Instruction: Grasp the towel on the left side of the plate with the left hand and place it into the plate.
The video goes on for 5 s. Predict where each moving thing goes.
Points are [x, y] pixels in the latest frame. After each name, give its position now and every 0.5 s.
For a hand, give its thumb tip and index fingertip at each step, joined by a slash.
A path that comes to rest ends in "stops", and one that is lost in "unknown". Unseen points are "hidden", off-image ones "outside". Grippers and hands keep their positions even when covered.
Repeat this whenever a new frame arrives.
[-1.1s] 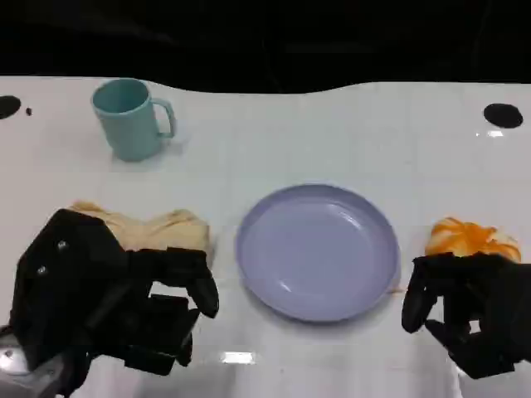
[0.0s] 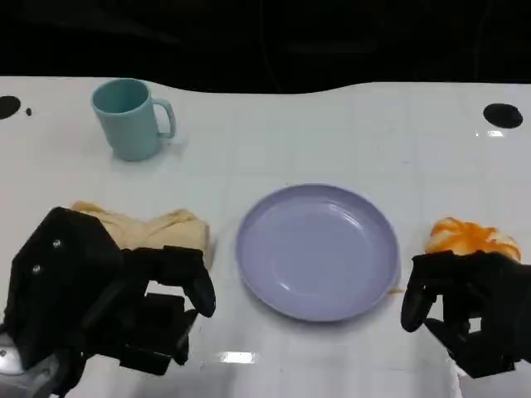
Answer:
rolled beige towel: [134, 237] [134, 237] [134, 237] [134, 237] [134, 237] [134, 244] [156, 217] [177, 190] [245, 199] [286, 227] [303, 253]
left black robot hand: [194, 312]/[208, 314] [206, 300]/[227, 248] [182, 306]/[194, 200] [154, 269]/[164, 182] [147, 266]/[160, 201] [139, 264]/[158, 222] [162, 240]/[176, 192] [186, 217]/[195, 162] [250, 228]/[266, 172] [287, 251]/[311, 183] [296, 263]/[331, 179]
right black robot hand: [426, 320]/[409, 328] [424, 321]/[407, 330] [421, 321]/[403, 329] [418, 324]/[400, 333] [416, 326]/[397, 335] stops

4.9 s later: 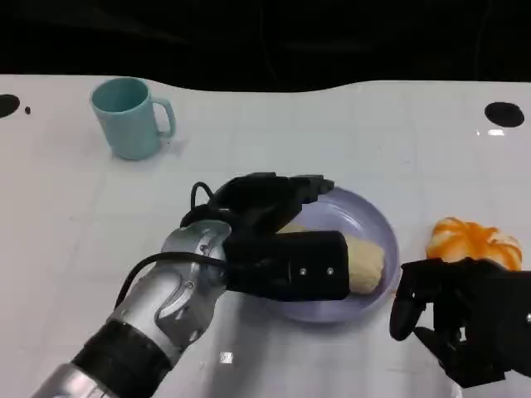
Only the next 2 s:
left black robot hand: [299, 269]/[332, 184] [287, 238]/[327, 157] [243, 215]/[273, 211] [215, 255]/[238, 254] [187, 296]/[203, 297]

